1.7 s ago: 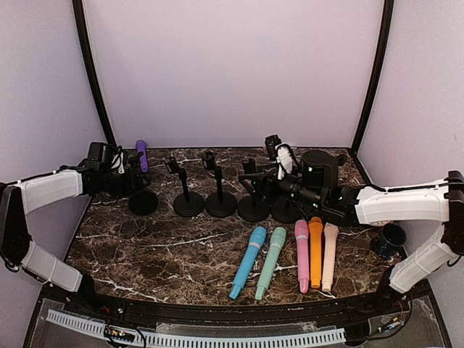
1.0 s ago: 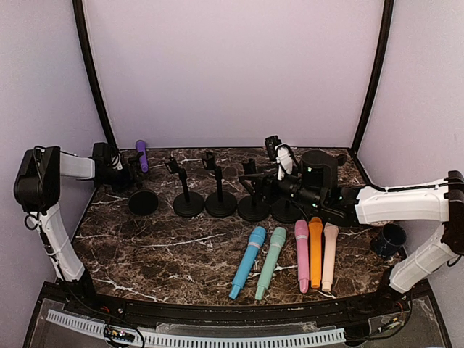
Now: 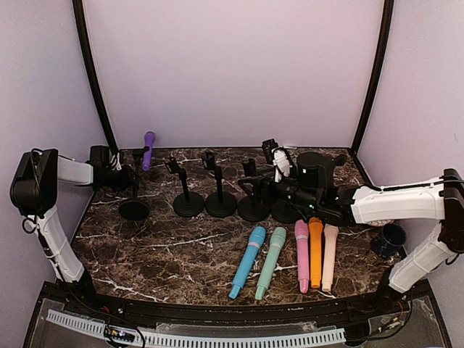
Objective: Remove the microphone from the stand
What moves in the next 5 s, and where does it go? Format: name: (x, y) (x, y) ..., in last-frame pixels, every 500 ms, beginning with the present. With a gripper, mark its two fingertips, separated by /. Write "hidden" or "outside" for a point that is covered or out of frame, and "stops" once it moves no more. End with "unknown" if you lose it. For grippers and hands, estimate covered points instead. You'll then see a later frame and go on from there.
purple microphone: (148, 151) (132, 113) (164, 85) (203, 99) (214, 106) (217, 110) (216, 121) (221, 119) (229, 110) (234, 105) (236, 103)
black microphone stand: (136, 192) (128, 173) (146, 160) (171, 179) (176, 186) (179, 188) (188, 196) (195, 193) (200, 185) (204, 180) (204, 178)
robot's left gripper: (137, 181)/(141, 178) (128, 161)/(133, 159) (147, 146)/(152, 147) (176, 164)/(180, 167) (184, 169)/(188, 173) (185, 174)/(190, 178) (189, 178)/(195, 183) (190, 175)/(205, 188) (201, 187)/(215, 200) (200, 189)/(215, 199) (204, 193)/(210, 197)
robot's right gripper: (240, 182)/(257, 173) (242, 176)/(260, 168) (224, 152)/(243, 142) (200, 120)/(218, 113) (196, 118)/(213, 116) (202, 114)/(211, 114) (201, 122)/(208, 121) (206, 128)/(214, 126) (216, 112)/(224, 109) (219, 107)/(227, 105) (219, 109)/(227, 107)

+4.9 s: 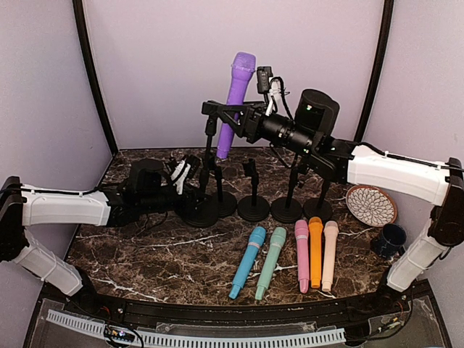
purple microphone: (236, 103) (236, 104) (220, 89) (195, 75) (187, 71) (193, 74) (194, 75) (198, 71) (202, 66) (201, 57) (187, 54)
black microphone stand: (204, 178) (203, 180) (193, 172) (179, 161) (177, 157) (181, 161) (182, 162) (185, 160) (189, 158) (193, 159) (185, 152)
robot's left gripper: (203, 192)/(210, 197) (208, 198)/(211, 201) (197, 191)/(200, 194) (187, 178)/(190, 181) (186, 176)/(189, 178) (190, 180)/(193, 182) (191, 181)/(194, 183) (193, 181)/(195, 183) (201, 181)/(202, 183) (206, 185)/(206, 188) (196, 172)/(197, 175)
robot's right gripper: (219, 108)/(227, 106) (224, 109)/(233, 108) (226, 97)/(245, 97) (223, 122)/(239, 119) (197, 153)/(210, 148) (182, 158)/(193, 153) (179, 160)/(187, 157) (178, 158)/(182, 156) (187, 154)/(189, 152) (191, 158)/(190, 155) (202, 158)/(207, 151)

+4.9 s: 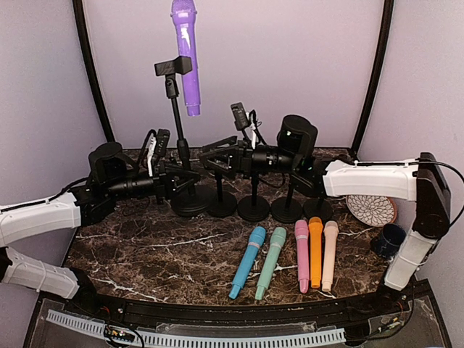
purple microphone: (188, 54) (185, 59) (184, 64) (187, 66) (192, 70) (195, 70) (180, 73) (176, 87) (175, 102) (168, 120) (150, 142)
black microphone stand: (186, 152) (181, 152) (179, 153) (180, 154) (183, 157) (191, 161) (188, 164) (184, 170) (180, 176) (172, 186) (160, 203)
robot's left gripper: (198, 174)/(199, 177) (188, 169)/(191, 171) (189, 172)/(192, 174) (191, 174)/(194, 176) (192, 176)/(194, 178) (202, 182)/(203, 184) (202, 180)/(203, 183) (192, 169)/(194, 172) (191, 175)/(194, 177) (178, 186)/(182, 188) (163, 203)/(167, 205)
robot's right gripper: (201, 158)/(204, 150) (203, 160)/(213, 157) (181, 161)/(192, 156) (173, 158)/(182, 153) (175, 157)/(179, 154) (184, 162)/(185, 159) (191, 163)/(191, 157) (199, 157)/(203, 149) (196, 141)/(210, 133) (190, 143)/(210, 134) (193, 154)/(213, 144)

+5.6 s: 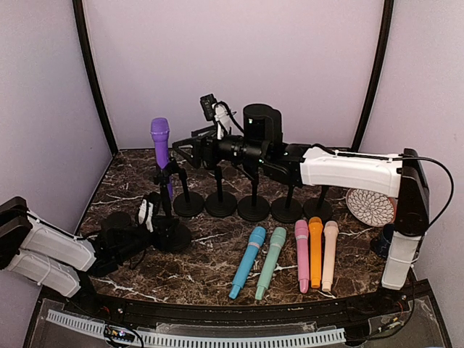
purple microphone: (162, 157) (172, 165) (181, 172) (189, 178) (189, 178) (189, 178) (190, 178) (198, 173) (206, 168) (214, 166) (213, 199)
black microphone stand: (169, 219) (175, 223) (182, 227) (187, 230) (186, 229) (186, 229) (185, 228) (179, 226) (172, 223) (166, 220) (159, 206)
robot's left gripper: (174, 217)/(178, 219) (184, 228)/(188, 231) (182, 222)/(191, 231) (168, 206)/(183, 220) (166, 192)/(185, 206) (168, 188)/(186, 203) (169, 188)/(186, 202) (170, 188)/(185, 201) (175, 192)/(182, 199) (151, 189)/(159, 192) (135, 174)/(144, 175)
robot's right gripper: (174, 147)/(192, 136) (165, 146)/(178, 134) (173, 152)/(181, 145) (170, 155)/(182, 147) (171, 155)/(183, 147) (170, 156)/(183, 148) (170, 156)/(182, 148) (170, 156)/(182, 148) (172, 159)/(184, 150) (199, 139)/(212, 133) (208, 174)/(219, 169)

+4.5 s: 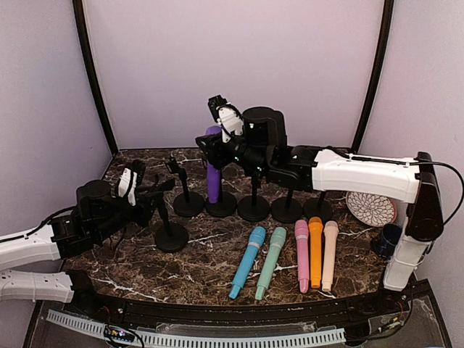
purple microphone: (214, 164) (213, 197) (212, 230) (223, 239) (234, 247) (246, 255) (250, 255) (253, 254) stops
black microphone stand: (167, 221) (159, 207) (152, 194) stops
blue microphone: (248, 261) (248, 261) (248, 261) (253, 262) (258, 263) (264, 265) (271, 266) stops
mint green microphone: (270, 262) (270, 262) (270, 262) (273, 262) (275, 263) (279, 264) (287, 266) (290, 267) stops
robot's left gripper: (154, 189)/(162, 193) (136, 175)/(144, 176) (138, 164)/(146, 164) (133, 168)/(152, 169) (127, 155)/(152, 155) (131, 152)/(156, 155) (129, 155)/(154, 159) (127, 156)/(152, 160) (123, 157)/(149, 160) (103, 194)/(128, 189) (97, 197)/(119, 190)
robot's right gripper: (196, 141)/(209, 135) (207, 170)/(219, 166) (197, 202)/(207, 200) (202, 218)/(212, 217) (213, 217)/(223, 218) (232, 226)/(243, 227) (240, 228)/(255, 229) (245, 226)/(263, 226) (252, 213)/(274, 212) (285, 204)/(310, 206) (327, 186)/(348, 193)

